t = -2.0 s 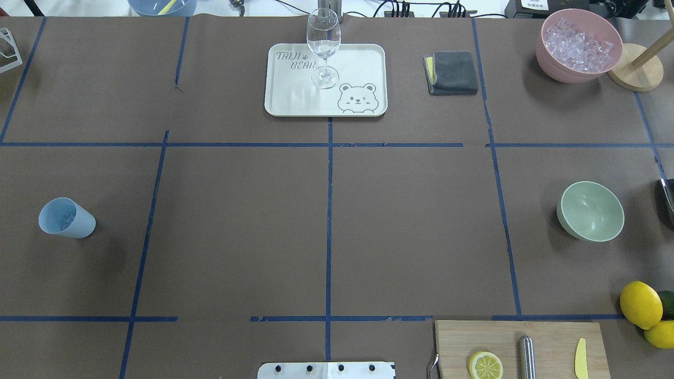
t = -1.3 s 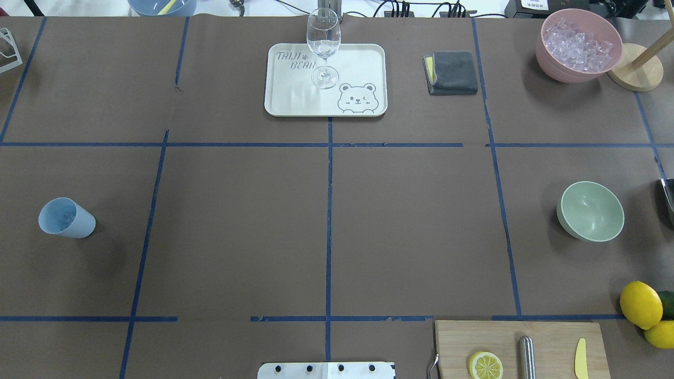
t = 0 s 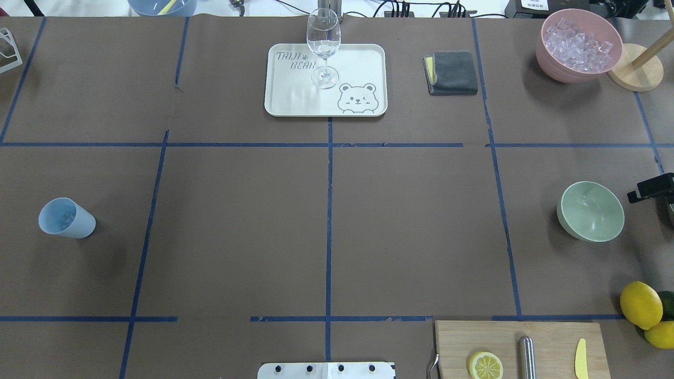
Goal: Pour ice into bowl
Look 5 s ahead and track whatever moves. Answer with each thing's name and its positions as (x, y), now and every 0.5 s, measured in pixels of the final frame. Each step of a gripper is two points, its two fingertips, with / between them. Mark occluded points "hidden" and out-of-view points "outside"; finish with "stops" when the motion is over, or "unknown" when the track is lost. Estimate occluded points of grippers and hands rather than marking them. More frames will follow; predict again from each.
green bowl: (590, 212) (590, 212) (590, 212) (586, 209) (562, 192) (501, 182) (391, 180) (280, 179) (260, 199) stops
robot's left gripper: outside outside outside outside outside outside outside outside outside outside (0, 123)/(30, 140)
robot's right gripper: (632, 198)/(668, 198) (608, 207)/(643, 206) (597, 208)/(629, 208) (604, 212)/(610, 212) (597, 205)/(598, 205) (525, 184)/(527, 185) (395, 187)/(397, 188) (297, 197)/(299, 199) (284, 212)/(287, 214) (276, 204)/(302, 224) (344, 160)/(379, 192)

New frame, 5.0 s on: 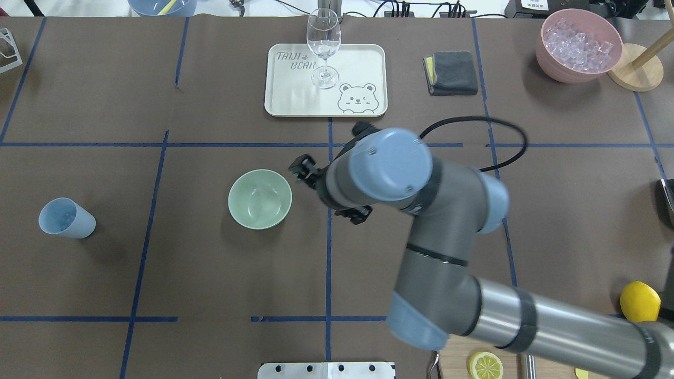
robot's left gripper: (0, 123)/(30, 140) (17, 151)/(53, 164) outside/(26, 181) outside/(39, 190) (6, 198)/(49, 206) (17, 219)/(59, 225) (30, 230)/(71, 237) (42, 233)/(82, 239) (36, 225)/(77, 230) (47, 215)/(88, 218) (47, 207)/(88, 209)
robot's right gripper: (344, 160)/(379, 192) (368, 156)/(403, 187) (372, 157)/(407, 188) (373, 156)/(408, 186) (373, 154)/(408, 184) (373, 153)/(408, 183) (373, 149)/(408, 180) (376, 142)/(410, 173) stops

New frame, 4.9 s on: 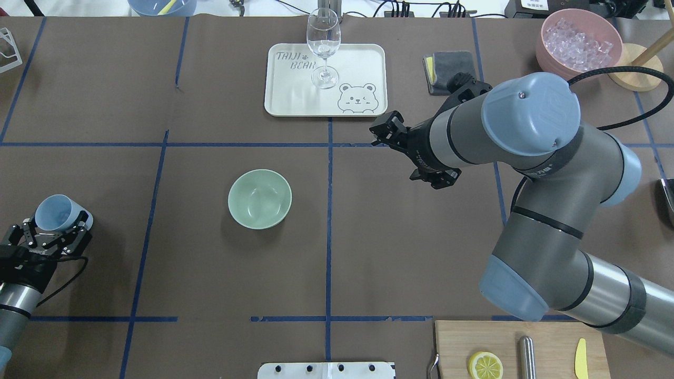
light blue cup: (63, 215) (60, 212) (66, 207) (89, 196) (138, 181) (177, 178) (210, 180) (220, 177) (205, 171) (197, 177) (191, 184)
small portion of ice cubes: (63, 218) (60, 215) (66, 210) (89, 199) (137, 185) (175, 182) (208, 184) (226, 184) hidden (261, 205) (261, 205)
robot's left gripper: (46, 208)/(87, 211) (52, 203)/(90, 205) (58, 199)/(88, 201) (84, 185)/(113, 192) (137, 163)/(168, 175) (170, 155)/(200, 173) (208, 160)/(234, 179) (222, 153)/(239, 175) (212, 144)/(209, 162) (208, 155)/(195, 168) (208, 164)/(193, 175)
robot's right gripper: (377, 142)/(412, 173) (377, 142)/(412, 173) (377, 142)/(412, 173) (379, 138)/(414, 170) (397, 134)/(432, 166) (418, 124)/(452, 156) (430, 120)/(465, 151) (435, 121)/(469, 152) (437, 121)/(471, 152) (447, 124)/(480, 154) (450, 125)/(483, 156)

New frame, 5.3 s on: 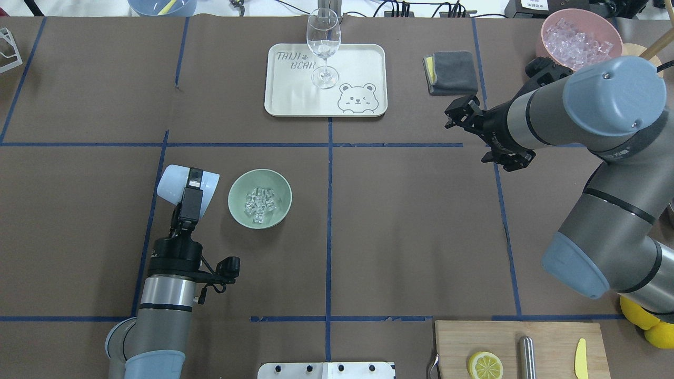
light blue cup: (189, 188) (193, 193) (198, 195) (192, 194) (168, 193) (130, 196) (88, 188) (57, 178) (33, 149) (39, 74) (56, 33)
robot's left gripper: (198, 165)/(191, 178) (186, 171)/(191, 185) (200, 168)/(211, 183) (189, 166)/(209, 181) (156, 166)/(186, 180) (107, 171)/(143, 184) (49, 172)/(89, 185) (23, 163)/(64, 176) (8, 123)/(48, 138) (13, 33)/(47, 56) outside/(68, 14)

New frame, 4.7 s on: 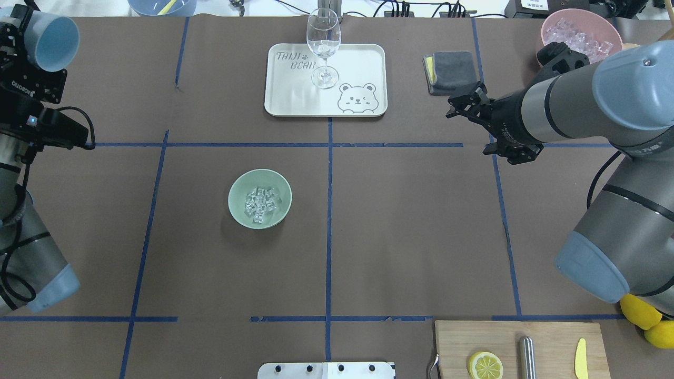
light blue cup: (47, 41) (63, 27) (48, 49) (33, 80) (39, 121) (44, 160) (46, 191) (44, 202) (44, 212) (47, 215) (49, 219)
robot's left gripper: (24, 1)/(54, 28) outside/(79, 21) (52, 32)/(84, 62) (22, 68)/(57, 84) (28, 113)/(60, 122) (57, 156)/(85, 159) (43, 183)/(71, 186) (45, 197)/(74, 199) (39, 203)/(69, 205) (42, 207)/(72, 209) (45, 211)/(78, 215)
robot's right gripper: (451, 115)/(485, 148) (450, 114)/(484, 147) (450, 114)/(484, 147) (448, 116)/(482, 149) (447, 119)/(481, 152) (447, 121)/(481, 153) (447, 121)/(481, 154) (445, 123)/(479, 155) stops

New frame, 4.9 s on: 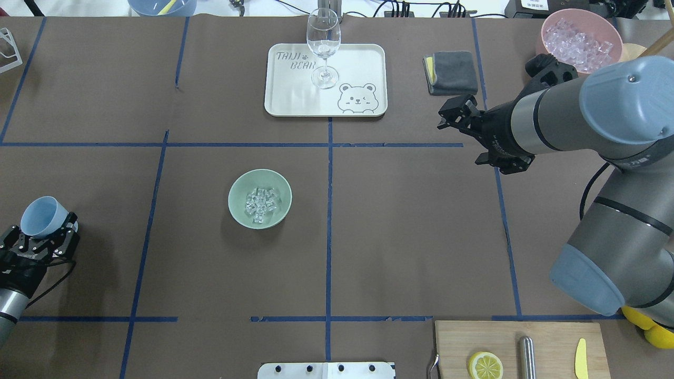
green bowl: (260, 199) (260, 199) (260, 199) (260, 199) (260, 199) (260, 199) (260, 199) (260, 199) (260, 199) (262, 198) (274, 192)
small portion of ice cubes: (261, 204) (261, 204) (261, 204) (261, 204) (261, 204) (261, 204) (261, 204) (261, 204) (261, 204) (263, 204) (274, 199)
robot's left gripper: (45, 209)/(75, 212) (45, 216)/(84, 221) (40, 220)/(79, 228) (24, 238)/(62, 254) outside/(31, 264) outside/(3, 223) outside/(23, 166) outside/(25, 117) outside/(17, 108) outside/(15, 109) outside/(9, 112)
robot's right gripper: (443, 126)/(477, 158) (442, 125)/(477, 157) (441, 124)/(476, 156) (441, 125)/(475, 158) (440, 127)/(475, 159) (423, 132)/(459, 163) (381, 149)/(418, 177) (325, 174)/(362, 197) (280, 193)/(316, 212) (273, 200)/(307, 216) (288, 208)/(293, 211)

